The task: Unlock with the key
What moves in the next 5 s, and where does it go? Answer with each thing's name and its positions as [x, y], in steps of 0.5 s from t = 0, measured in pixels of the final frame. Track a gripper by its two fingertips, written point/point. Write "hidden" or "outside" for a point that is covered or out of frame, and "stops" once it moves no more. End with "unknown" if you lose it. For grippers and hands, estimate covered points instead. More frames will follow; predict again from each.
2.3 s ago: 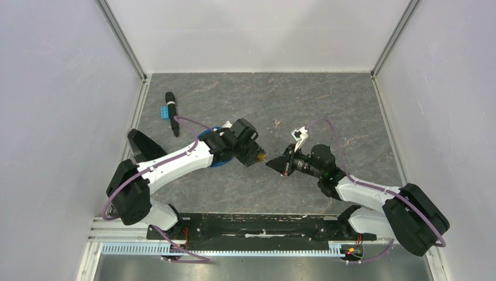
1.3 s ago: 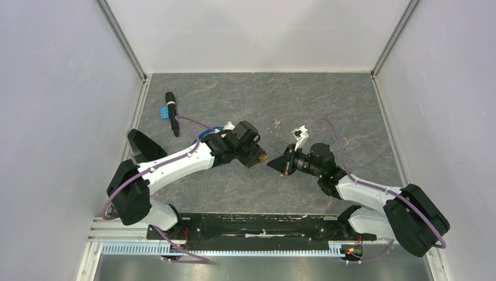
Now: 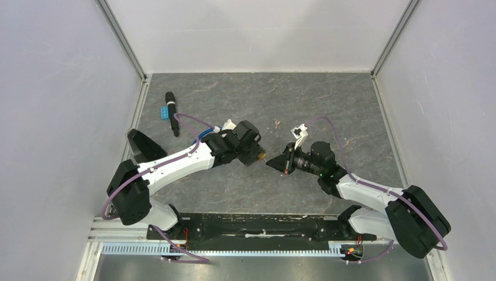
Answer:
small silver padlock key: [266, 161] [267, 161] [268, 160] [269, 159] [270, 159] [272, 159] [273, 158] [274, 157] [273, 157] [271, 156] [271, 150]
robot's right gripper: [267, 162]/[267, 162] [267, 161]/[267, 161] [270, 159]/[270, 159] [270, 159]/[270, 159] [271, 159]/[271, 159] [273, 157]/[273, 157] [273, 156]/[273, 156] [273, 155]/[274, 155] [273, 155]/[273, 155] [272, 155]/[272, 155] [271, 150]/[271, 150]

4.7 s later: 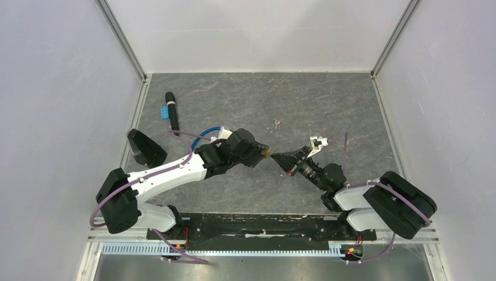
brass padlock: [264, 152] [265, 146] [263, 147] [265, 150] [264, 153] [263, 152] [262, 152] [261, 152] [264, 146] [265, 137] [264, 134]
small silver padlock key: [270, 155] [271, 148] [268, 149] [271, 152] [270, 155] [268, 155] [267, 155] [267, 155] [270, 149] [270, 143] [270, 142]
robot's left gripper: [264, 155]/[268, 148] [266, 149]/[269, 141] [264, 149]/[267, 142] [266, 152]/[270, 144] [262, 155]/[267, 148] [262, 154]/[267, 147] [262, 154]/[266, 147] [260, 154]/[265, 147] [263, 148]/[267, 142] [267, 138]/[271, 134] [264, 138]/[269, 135]
robot's right gripper: [271, 154]/[271, 154] [270, 145]/[270, 145] [267, 146]/[268, 145] [272, 150]/[276, 145] [272, 153]/[274, 152] [269, 154]/[271, 153] [269, 154]/[269, 154] [267, 154]/[267, 154] [269, 149]/[269, 149] [271, 142]/[271, 142] [270, 141]/[270, 142]

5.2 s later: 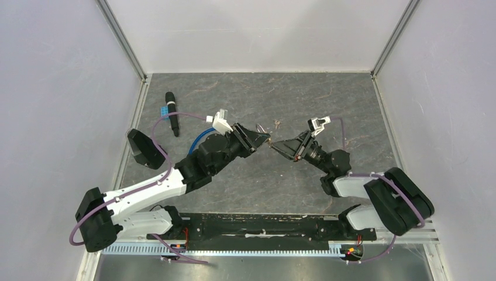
brass padlock: [263, 134] [261, 137] [264, 139] [267, 140] [270, 137] [273, 137] [275, 139] [277, 141] [277, 150] [272, 162] hidden
robot's left gripper: [264, 137]/[269, 134] [261, 141]/[266, 136] [265, 144]/[271, 139] [268, 145]/[273, 139] [263, 143]/[272, 136] [254, 131]/[268, 128] [269, 133]/[275, 132] [273, 139]/[276, 137] [274, 150]/[275, 150] [265, 165]/[267, 164] [248, 172]/[252, 168]
robot's right gripper: [272, 143]/[271, 144] [269, 149]/[274, 139] [265, 147]/[272, 139] [265, 143]/[271, 137] [267, 139]/[268, 138] [272, 140]/[272, 139] [271, 141]/[271, 140] [274, 142]/[275, 141] [277, 152]/[278, 151] [274, 164]/[275, 163] [272, 171]/[273, 170]

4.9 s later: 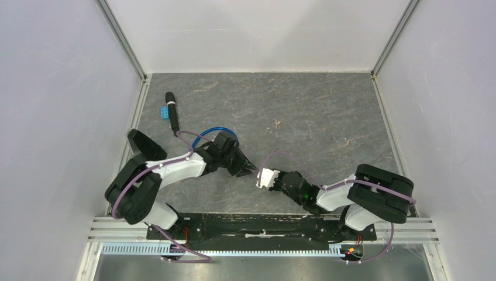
brass padlock: hidden hidden hidden [270, 178] [268, 176] [268, 174] hidden [327, 128] hidden hidden [327, 128]
robot's left gripper: [252, 171]/[255, 168] [214, 150]/[222, 142] [180, 107]/[199, 98] [165, 116]/[184, 108] [151, 115]/[170, 105] [148, 115]/[166, 104] [146, 116]/[164, 105] [146, 116]/[165, 105] [175, 121]/[193, 117] [179, 152]/[193, 148] [189, 159]/[192, 158]
robot's right gripper: [272, 170]/[272, 169] [271, 174]/[273, 166] [269, 184]/[272, 168] [266, 185]/[275, 168] [263, 179]/[275, 167] [268, 175]/[276, 168] [302, 145]/[309, 143] [323, 129]/[337, 129] [300, 127]/[315, 123] [292, 144]/[306, 139] [290, 145]/[304, 138]

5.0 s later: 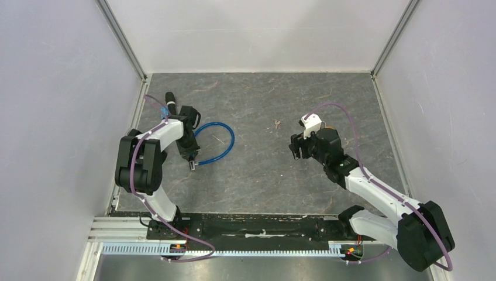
blue cable lock: [211, 145] [227, 156] [234, 158] stops
small keys on a ring: [277, 123] [277, 123] [277, 123] [277, 123] [278, 125] [281, 133] [277, 150] [272, 147] [272, 148] [272, 148] [256, 141]
robot's left gripper: [190, 159]/[193, 158] [216, 178]/[219, 175] [220, 173]/[230, 160] [190, 141]/[208, 134] [183, 135]/[203, 134] [186, 136]/[206, 136] [205, 139]/[222, 139] [244, 144]/[257, 145] [264, 145]/[270, 146] [269, 145]/[269, 145] [257, 140]/[257, 140]
robot's right gripper: [290, 145]/[304, 138] [290, 144]/[304, 137] [282, 140]/[294, 135] [275, 122]/[287, 118] [274, 123]/[283, 119] [280, 127]/[281, 127] [281, 146]/[281, 146] [273, 141]/[273, 140] [272, 140]/[272, 140] [272, 140]/[272, 140] [269, 145]/[276, 137]

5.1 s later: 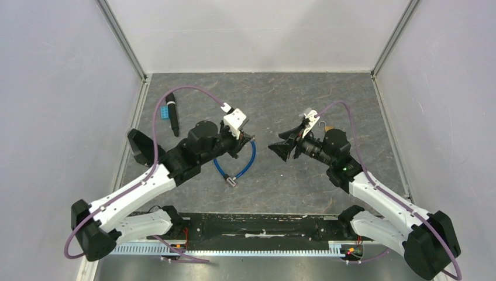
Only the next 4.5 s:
small keys on a ring: [252, 139] [248, 143] [260, 151] [263, 155] [264, 159] [266, 161] [267, 162] [268, 162] [269, 155] [270, 149]
robot's left gripper: [251, 137]/[251, 137] [247, 140]/[247, 140] [259, 151]/[259, 151] [261, 157]/[261, 157] [262, 159]/[262, 159] [263, 162]/[263, 162] [264, 163]/[264, 163] [265, 162]/[265, 162] [264, 151]/[266, 161] [248, 135]/[254, 133]
robot's right gripper: [269, 145]/[278, 135] [268, 145]/[281, 129] [266, 160]/[270, 138] [266, 168]/[265, 146] [265, 162]/[264, 150] [266, 162]/[266, 156] [266, 164]/[266, 156] [266, 163]/[266, 158] [267, 157]/[267, 153] [265, 150]/[266, 147]

